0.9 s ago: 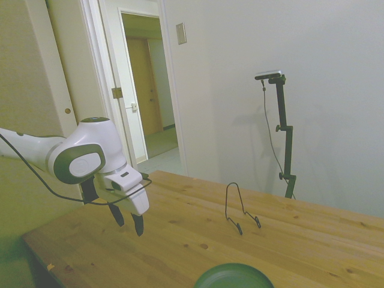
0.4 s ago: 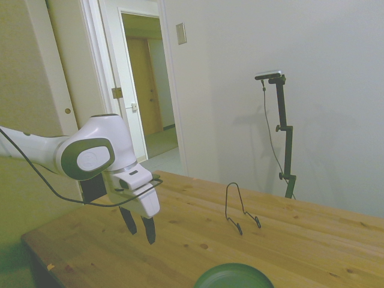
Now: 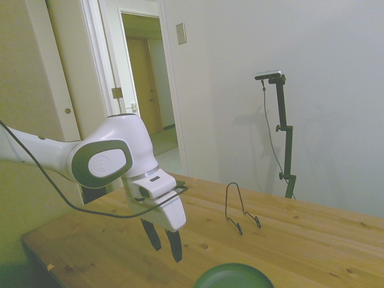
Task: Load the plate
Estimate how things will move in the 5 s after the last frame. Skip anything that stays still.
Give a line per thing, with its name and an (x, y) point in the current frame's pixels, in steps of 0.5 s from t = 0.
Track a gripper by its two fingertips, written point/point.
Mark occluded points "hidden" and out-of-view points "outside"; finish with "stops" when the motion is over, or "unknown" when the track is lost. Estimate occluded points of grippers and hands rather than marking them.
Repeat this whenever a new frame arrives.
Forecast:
green plate: (234, 287) (234, 287) (234, 287) (234, 287) (236, 287) (238, 287) (232, 285) (236, 268) (241, 242) (245, 216) (248, 202)
gripper: (176, 255)/(158, 245) (191, 262)/(171, 252) (207, 282)/(186, 273) outside/(190, 281) outside/(195, 281) (207, 285)/(202, 282) (207, 272)/(207, 272) (213, 227)/(213, 227) (208, 193)/(208, 193) (225, 184)/(225, 184) (233, 168)/(233, 168)

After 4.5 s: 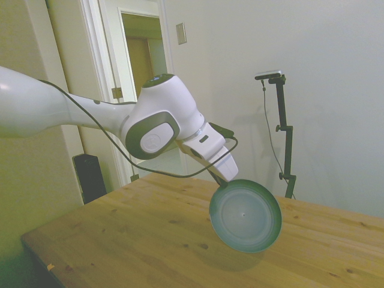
green plate: (245, 216) (248, 202) (251, 189) (250, 181) (246, 178) (243, 176) (245, 183) (246, 189) (247, 193) (243, 188) (244, 193)
gripper: (225, 184)/(225, 184) (233, 168)/(233, 168) (235, 161)/(235, 161) (231, 152)/(231, 152) (228, 153)/(228, 153) (231, 151)/(231, 151) (232, 157)/(232, 157) (233, 163)/(233, 163) (234, 168)/(234, 168) (232, 164)/(232, 164) (233, 168)/(233, 168)

